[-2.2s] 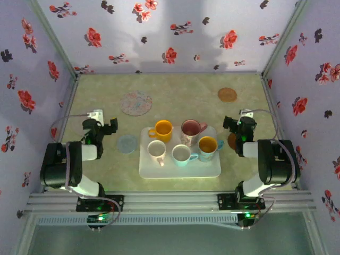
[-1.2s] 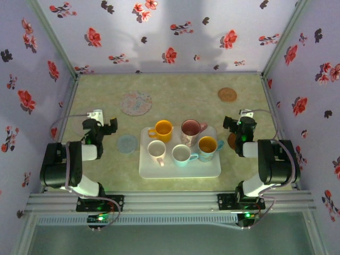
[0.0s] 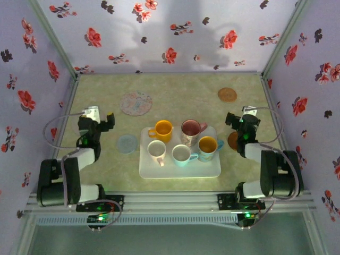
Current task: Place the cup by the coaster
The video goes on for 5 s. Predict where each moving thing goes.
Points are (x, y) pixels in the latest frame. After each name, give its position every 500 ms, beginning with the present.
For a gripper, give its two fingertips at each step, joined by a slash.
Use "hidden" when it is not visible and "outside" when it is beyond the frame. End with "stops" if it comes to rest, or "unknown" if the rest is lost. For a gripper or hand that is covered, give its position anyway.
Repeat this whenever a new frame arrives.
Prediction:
floral patterned coaster: (136, 103) (136, 103) (136, 103) (136, 103) (136, 103) (136, 103) (135, 103) (135, 103) (134, 103) (136, 104) (148, 106)
robot's left gripper: (90, 114)/(109, 113) (82, 100)/(103, 98) (87, 85)/(107, 83) (122, 88)/(140, 88) (137, 96)/(153, 97) (140, 104)/(155, 105) (141, 108)/(154, 109) (141, 107)/(149, 108) (142, 107)/(144, 107) (144, 107)/(145, 107) (158, 109)/(158, 109)
robot's right gripper: (233, 113)/(251, 118) (239, 99)/(259, 105) (231, 91)/(250, 97) (215, 92)/(232, 96) (199, 96)/(215, 99) (191, 100)/(207, 102) (188, 102)/(204, 103) (184, 105)/(200, 107) (181, 104)/(198, 105) stops

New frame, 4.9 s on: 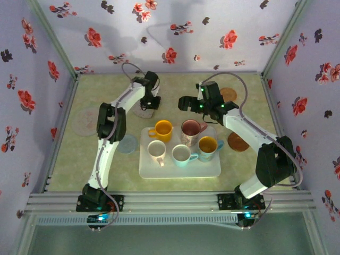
floral patterned coaster: (145, 106) (155, 106) (161, 106) (166, 106) (169, 106) stops
robot's left gripper: (154, 109)/(155, 109) (163, 107)/(164, 107) (170, 107)/(171, 107) (174, 108)/(178, 108) (170, 105)/(183, 104) (151, 88)/(167, 86) (132, 101)/(149, 101) (117, 117)/(134, 117) (118, 136)/(126, 135) (125, 141)/(125, 141) (127, 144)/(127, 144)
robot's right gripper: (181, 103)/(198, 105) (181, 103)/(198, 105) (182, 104)/(199, 106) (184, 102)/(202, 105) (190, 103)/(207, 105) (188, 96)/(206, 98) (181, 102)/(198, 104) (172, 103)/(189, 102) (165, 107)/(182, 104) (160, 126)/(175, 118) (161, 126)/(176, 118)

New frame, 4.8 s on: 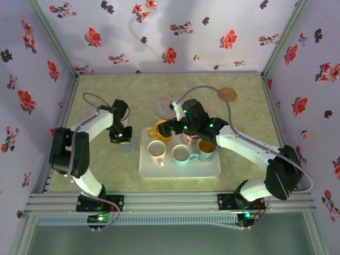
small blue-grey coaster: (127, 144) (129, 136) (131, 128) (133, 120) (137, 113) (139, 110) stops
robot's left gripper: (127, 142)/(127, 142) (127, 143)/(127, 143) (129, 132)/(129, 132) (133, 120)/(133, 120) (136, 113)/(136, 113) (139, 110)/(139, 110) (140, 109)/(140, 109) (139, 110)/(142, 109) (133, 99)/(143, 98) (109, 103)/(127, 99) (94, 125)/(111, 119)
robot's right gripper: (160, 127)/(175, 119) (163, 124)/(179, 117) (164, 121)/(182, 115) (166, 119)/(183, 113) (167, 117)/(185, 111) (167, 117)/(186, 111) (168, 118)/(186, 112) (167, 116)/(185, 110) (167, 116)/(185, 109) (161, 116)/(178, 108) (155, 120)/(170, 110)

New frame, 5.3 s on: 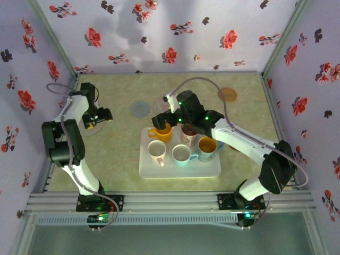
large pale pink coaster: (88, 121) (88, 121) (88, 121) (88, 121) (88, 120) (97, 115) (105, 110) (108, 109) stops
robot's left gripper: (94, 126)/(108, 121) (96, 126)/(108, 121) (94, 123)/(105, 120) (97, 123)/(100, 122) (99, 121)/(99, 121) (109, 114)/(109, 114) (116, 108)/(117, 108) (116, 109)/(120, 108) (115, 108)/(124, 105) (113, 107)/(124, 103) (110, 108)/(124, 104)

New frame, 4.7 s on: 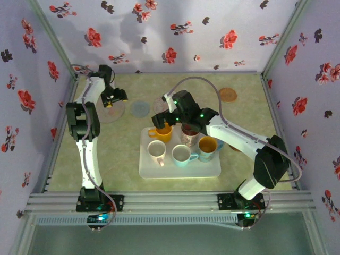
robot's left gripper: (113, 106)/(124, 101) (109, 110)/(123, 106) (113, 112)/(121, 111) (116, 112)/(117, 112) (121, 112)/(126, 111) (119, 112)/(128, 111) (117, 112)/(124, 111) (119, 112)/(119, 112) (120, 111)/(120, 111) (121, 112)/(123, 112) (120, 112)/(129, 111)

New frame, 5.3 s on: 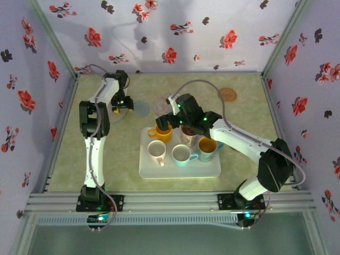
robot's left gripper: (120, 112)/(130, 111) (118, 103)/(130, 102) (116, 86)/(134, 83) (125, 83)/(141, 84) (134, 80)/(148, 85) (145, 85)/(158, 93) (148, 88)/(161, 97) (148, 90)/(160, 100) stops
robot's right gripper: (160, 120)/(176, 112) (162, 119)/(178, 112) (178, 99)/(197, 95) (196, 86)/(216, 85) (210, 84)/(229, 86) (220, 87)/(234, 90) (223, 88)/(228, 89) (227, 92)/(227, 92) (229, 92)/(229, 93) (227, 97)/(227, 97) (225, 101)/(226, 101)

